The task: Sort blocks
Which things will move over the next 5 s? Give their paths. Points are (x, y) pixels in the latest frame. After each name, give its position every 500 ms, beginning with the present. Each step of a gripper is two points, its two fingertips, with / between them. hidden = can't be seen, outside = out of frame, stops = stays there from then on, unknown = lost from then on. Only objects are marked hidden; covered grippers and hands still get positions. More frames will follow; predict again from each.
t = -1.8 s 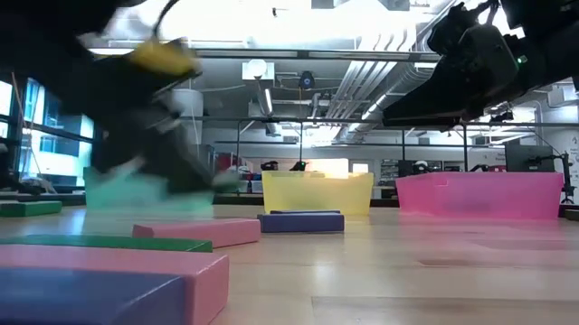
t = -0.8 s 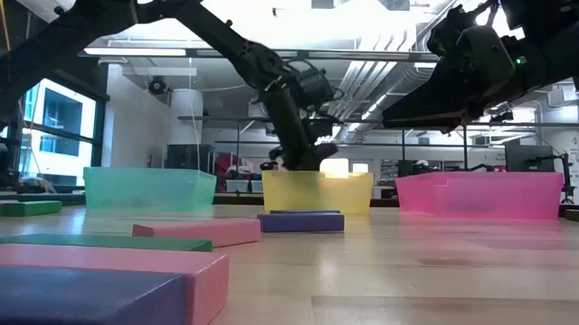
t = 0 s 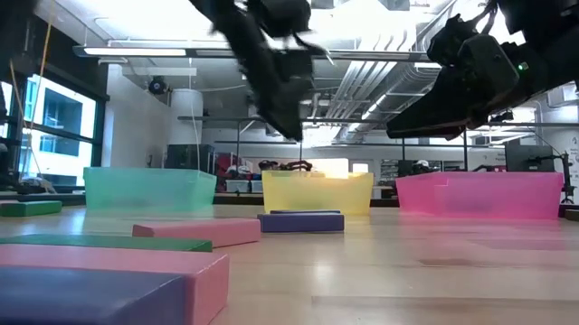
green block: (30, 209) (30, 209) (30, 209) (30, 209) (30, 209) (41, 209) (54, 209) (55, 209) (59, 209) (65, 209) (66, 209)
pink block: hidden hidden hidden hidden hidden (24, 196) (16, 203) (11, 209) (13, 209) (42, 194) (145, 136)
robot's left gripper: (290, 137)/(298, 139) (113, 141)/(120, 139) (38, 141)/(55, 142) outside outside outside (42, 147)/(44, 149) (37, 174)/(15, 184) (30, 198)/outside (21, 199)/(8, 201) (166, 131)/(165, 133)

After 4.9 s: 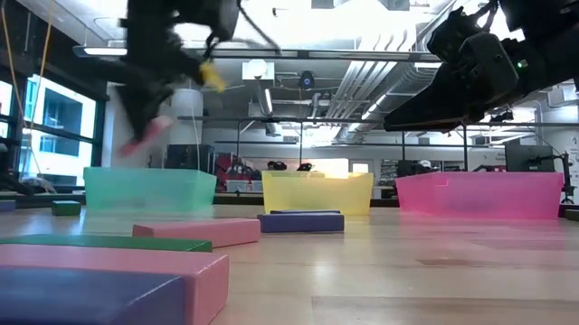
green block: (66, 209) (66, 209) (66, 209) (66, 209) (66, 209) (66, 209) (110, 209) (127, 214) (140, 209) (163, 199) (255, 144)
robot's left gripper: (149, 136)/(145, 138) (163, 179)/(164, 181) (148, 157)/(152, 166) (160, 93)/(163, 92) (87, 150)/(109, 151) (35, 188)/(70, 195) (89, 205)/(118, 206) (138, 180)/(165, 173) (122, 219)/(151, 220) (131, 218)/(140, 219) (295, 128)/(300, 127)

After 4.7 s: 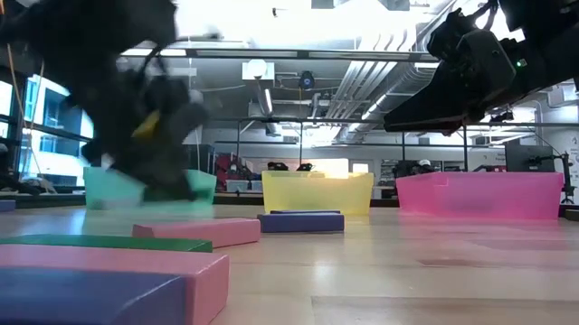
green block: (172, 195) (311, 110) hidden hidden hidden hidden hidden hidden hidden hidden hidden
robot's left gripper: (184, 196)/(191, 196) (313, 115)/(318, 114) (297, 185)/(301, 185) (289, 186)/(298, 186) (299, 160)/(310, 159) (323, 119)/(333, 115) (300, 132)/(311, 129) (294, 140)/(303, 137) (297, 135)/(306, 132) (298, 133)/(306, 128) (295, 127)/(305, 121)
robot's right gripper: (384, 122)/(383, 129) (382, 118)/(382, 125) (394, 110)/(395, 119) (387, 57)/(387, 70) (508, 89)/(502, 105) outside outside outside outside outside (498, 145)/(500, 144)

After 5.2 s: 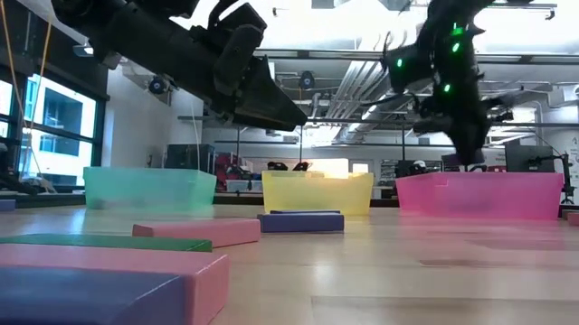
green block: hidden hidden hidden hidden hidden hidden hidden (367, 87) (314, 20) (298, 3) (301, 3)
robot's left gripper: (295, 126)/(304, 120) (294, 127)/(305, 120) (294, 127)/(305, 119) (294, 127)/(304, 119) (294, 127)/(304, 120) (294, 127)/(304, 121) (293, 128)/(302, 122) (242, 79)/(231, 64) (281, 30)/(275, 12) (311, 15)/outside (310, 6)/outside
robot's right gripper: (472, 163)/(474, 161) (466, 188)/(470, 187) (474, 192)/(481, 189) (452, 155)/(465, 153) outside/(566, 125) outside outside (391, 107)/(392, 117) outside/(299, 12) outside outside

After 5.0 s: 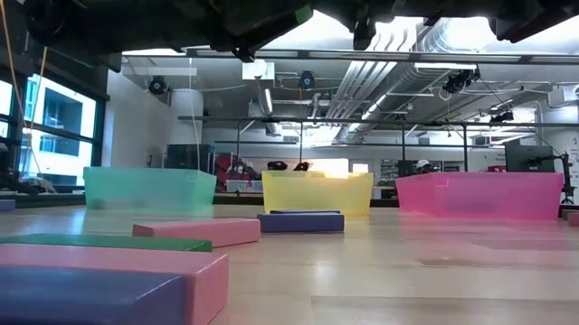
green block: (301, 3) (298, 66) (273, 131) (288, 169) hidden hidden hidden hidden hidden hidden hidden
blue block: (305, 218) (305, 218) (305, 218) (305, 218) (305, 218) (305, 218) (305, 218) (305, 218) (299, 200) (292, 182) (432, 144)
robot's left gripper: (310, 6)/outside (301, 93)/(305, 91) (267, 145)/(271, 145) (279, 180)/(283, 180) (286, 193)/(294, 194) (282, 135)/(290, 132) (258, 111)/(260, 101) (241, 103)/(243, 91) stops
robot's right gripper: outside outside/(327, 0) outside/(375, 16) (344, 47)/(357, 68) (351, 51)/(363, 73) (388, 61)/(390, 89) (356, 181)/(355, 184) (318, 210)/(309, 205) (321, 239)/(314, 235) (303, 184)/(306, 184) (440, 144)/(446, 144)

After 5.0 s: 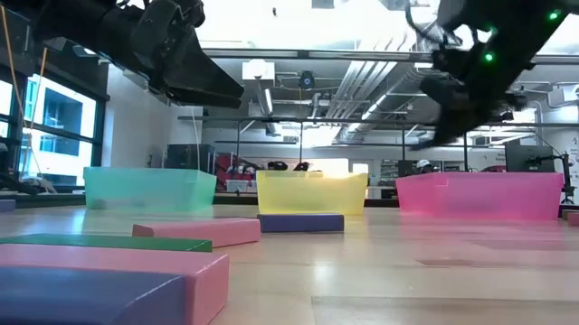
robot's left gripper: (240, 104)/(242, 93) (240, 105)/(242, 94) (217, 135)/(218, 125) (106, 149)/(117, 145) outside outside outside (19, 207)/(28, 208) (262, 143)/(267, 141) (300, 189)/(304, 190) (293, 183)/(304, 185)
robot's right gripper: (440, 144)/(446, 144) (462, 182)/(468, 181) (464, 202)/(474, 198) (406, 134)/(416, 135) (348, 98)/(355, 104) (321, 98)/(326, 105) (320, 97)/(325, 104) (323, 108)/(326, 115) (350, 72)/(354, 80) (380, 61)/(384, 72) (393, 63)/(397, 76)

